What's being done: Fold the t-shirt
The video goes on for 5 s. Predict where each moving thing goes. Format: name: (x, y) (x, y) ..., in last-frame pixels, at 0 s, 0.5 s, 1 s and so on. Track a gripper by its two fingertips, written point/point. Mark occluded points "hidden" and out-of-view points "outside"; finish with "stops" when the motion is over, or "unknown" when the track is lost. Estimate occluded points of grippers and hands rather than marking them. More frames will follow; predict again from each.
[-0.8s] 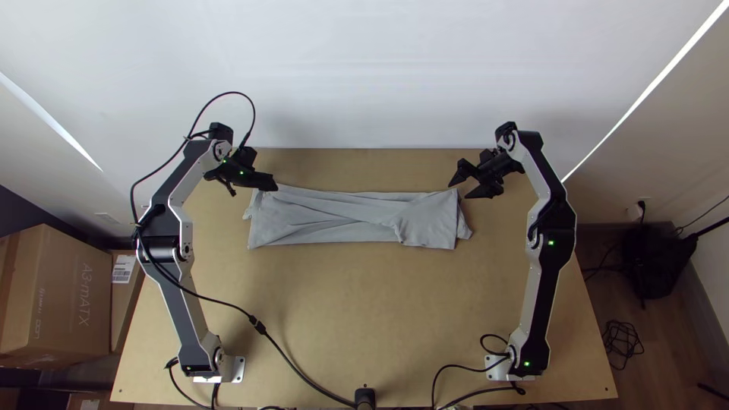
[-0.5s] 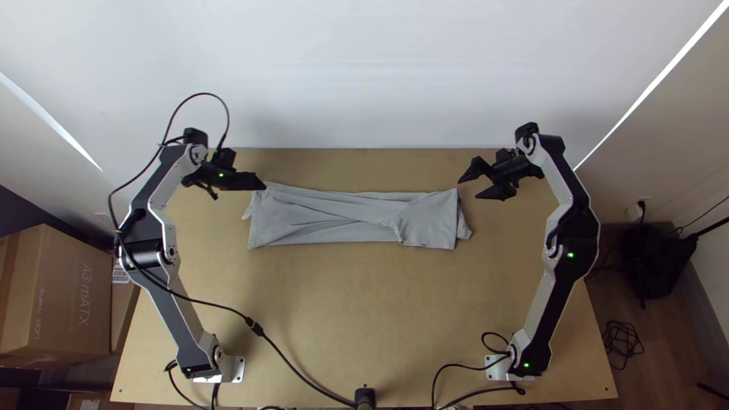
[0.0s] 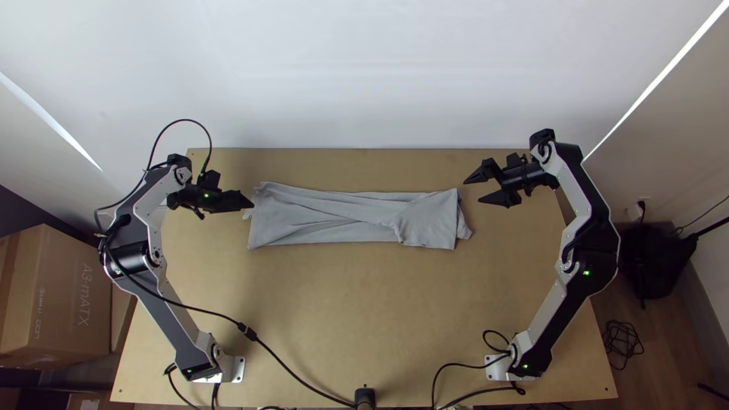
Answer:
grey t-shirt: (358, 218) (358, 218) (353, 218) (317, 218) (294, 215) (327, 208) (343, 214) (353, 215) (355, 212) (361, 215) (361, 215)
robot's left gripper: (239, 210)/(256, 206) (256, 206)/(273, 204) (261, 210)/(279, 207) (203, 218)/(220, 210) (213, 193)/(231, 188) (286, 170)/(308, 170) (339, 187)/(362, 189) (389, 192)/(412, 198) (390, 178)/(415, 184) (378, 179)/(404, 186) (313, 135)/(343, 140)
robot's right gripper: (461, 181)/(477, 199) (457, 181)/(473, 199) (455, 183)/(471, 202) (450, 193)/(466, 210) (449, 195)/(465, 212) (456, 195)/(472, 213) (455, 200)/(472, 218) (449, 211)/(465, 228) (434, 211)/(453, 225) (430, 204)/(449, 217) (421, 207)/(440, 218)

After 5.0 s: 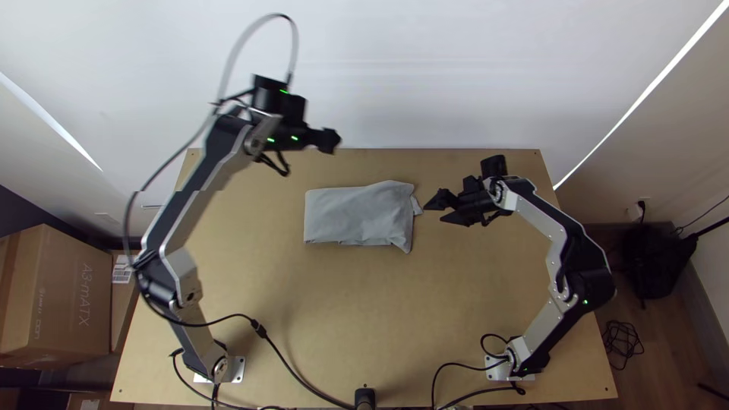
grey t-shirt: (361, 215) (361, 215) (386, 206) (411, 197) (435, 189) (457, 189) (479, 188) (492, 188) stops
robot's left gripper: (313, 135)/(343, 140) (204, 128)/(239, 127) (151, 147)/(191, 142) (149, 149)/(189, 144) (156, 150)/(194, 146) (163, 145)/(200, 142) (158, 148)/(194, 144) (145, 154)/(182, 149) (154, 173)/(191, 170) (154, 205)/(194, 206) (168, 235)/(206, 235)
robot's right gripper: (421, 207)/(440, 218) (389, 203)/(408, 211) (367, 203)/(386, 209) (378, 203)/(396, 210) (468, 179)/(482, 196) (527, 184)/(541, 205) (519, 166)/(538, 185) (516, 169)/(535, 186) (595, 134)/(629, 153) (718, 171)/outside (631, 249)/(696, 267)

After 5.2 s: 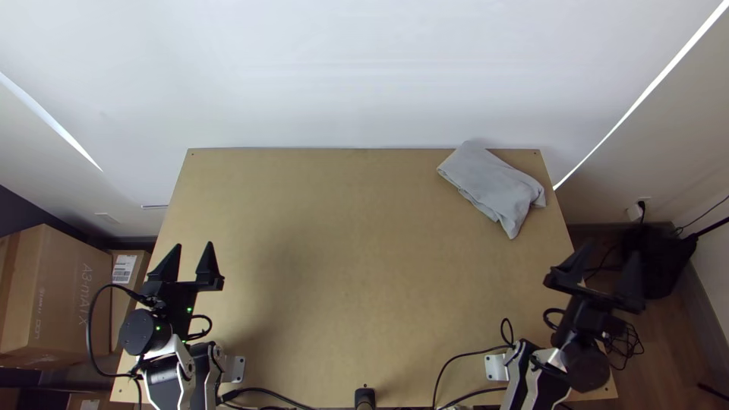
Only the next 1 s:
robot's left gripper: (183, 243)/(217, 242) (202, 250)/(233, 249) (197, 247)/(230, 248)
robot's right gripper: (592, 235)/(641, 250) (524, 244)/(557, 253) (525, 244)/(558, 253)

